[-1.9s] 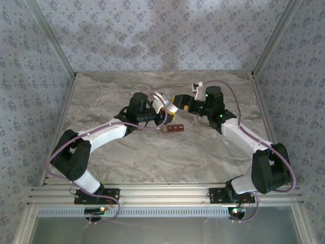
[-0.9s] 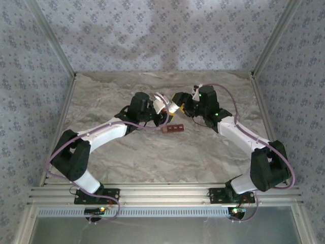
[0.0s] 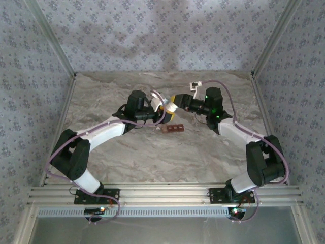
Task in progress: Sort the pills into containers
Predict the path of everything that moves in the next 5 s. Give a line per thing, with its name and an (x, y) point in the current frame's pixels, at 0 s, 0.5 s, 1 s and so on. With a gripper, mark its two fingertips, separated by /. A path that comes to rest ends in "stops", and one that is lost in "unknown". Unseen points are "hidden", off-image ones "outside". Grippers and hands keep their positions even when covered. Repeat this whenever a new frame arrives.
robot's right gripper: (171, 98)/(174, 100) (181, 92)/(187, 98) (173, 99)/(180, 106) (172, 102)/(176, 105) (172, 100)/(175, 102) (178, 96)/(185, 101) (173, 98)/(180, 104) (171, 99)/(176, 103) stops

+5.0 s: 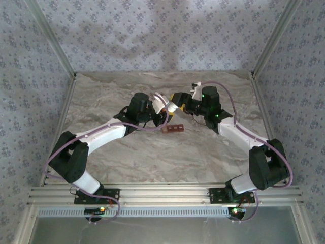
white pill bottle with orange label: (168, 109) (167, 111) (165, 112) (164, 113) (160, 113) (158, 111) (159, 111) (159, 111) (160, 112) (159, 113) (158, 115)
white bottle cap: (175, 105) (182, 112) (190, 119) (198, 126) hidden hidden (201, 131) stops
robot's left gripper: (169, 108)/(173, 114) (169, 108)/(173, 114) (170, 111)/(174, 117) (163, 113)/(168, 118) (159, 112)/(164, 117) (157, 110)/(163, 115) (158, 110)/(163, 115) (158, 111)/(164, 115) (158, 111)/(164, 116) (158, 112)/(163, 117) (157, 116)/(162, 120)
robot's right gripper: (170, 98)/(175, 102) (172, 98)/(175, 101) (180, 100)/(184, 101) (195, 120)/(201, 123) (200, 128)/(205, 130) (194, 125)/(209, 131) (201, 117)/(219, 122) (199, 119)/(217, 121) (187, 115)/(203, 118) (183, 114)/(192, 119) (180, 114)/(187, 119)

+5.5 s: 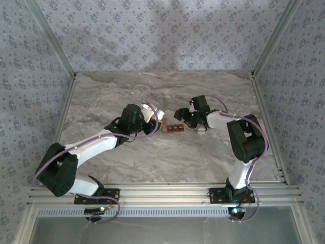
white pill bottle with orange label: (156, 117) (154, 119) (152, 120) (151, 121) (150, 126) (150, 127) (151, 128) (152, 129) (152, 129) (154, 129) (155, 130)
robot's left gripper: (155, 118)/(161, 122) (154, 118)/(160, 123) (152, 118)/(158, 122) (149, 122)/(155, 126) (149, 126)/(155, 130) (149, 129)/(155, 133) (150, 130)/(155, 134) (150, 130)/(156, 134) (151, 131)/(156, 135) stops
robot's right gripper: (175, 117)/(182, 122) (173, 123)/(180, 128) (171, 123)/(179, 128) (174, 123)/(189, 125) (174, 124)/(190, 126) (174, 128)/(191, 128) stops

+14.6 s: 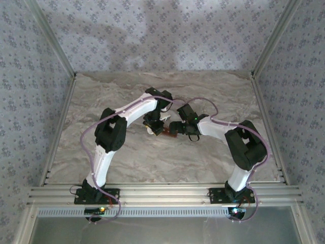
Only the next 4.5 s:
white pill bottle with orange label: (153, 130) (153, 130) (152, 131) (152, 129) (152, 128) (153, 126) (155, 117) (156, 102) (158, 94) (160, 92)
robot's left gripper: (150, 130)/(155, 134) (149, 131)/(154, 135) (148, 131)/(154, 135) (148, 131)/(154, 135) (148, 131)/(154, 134) (151, 127)/(157, 131) (153, 117)/(159, 121) (154, 101)/(160, 105) (158, 92)/(164, 97) (162, 89)/(167, 95)
robot's right gripper: (173, 130)/(189, 130) (173, 130)/(189, 130) (173, 130)/(189, 130) (174, 130)/(190, 130) (174, 130)/(190, 131) (176, 127)/(193, 128) (182, 122)/(199, 124) (187, 117)/(204, 119) (194, 114)/(211, 118) (197, 125)/(210, 128)

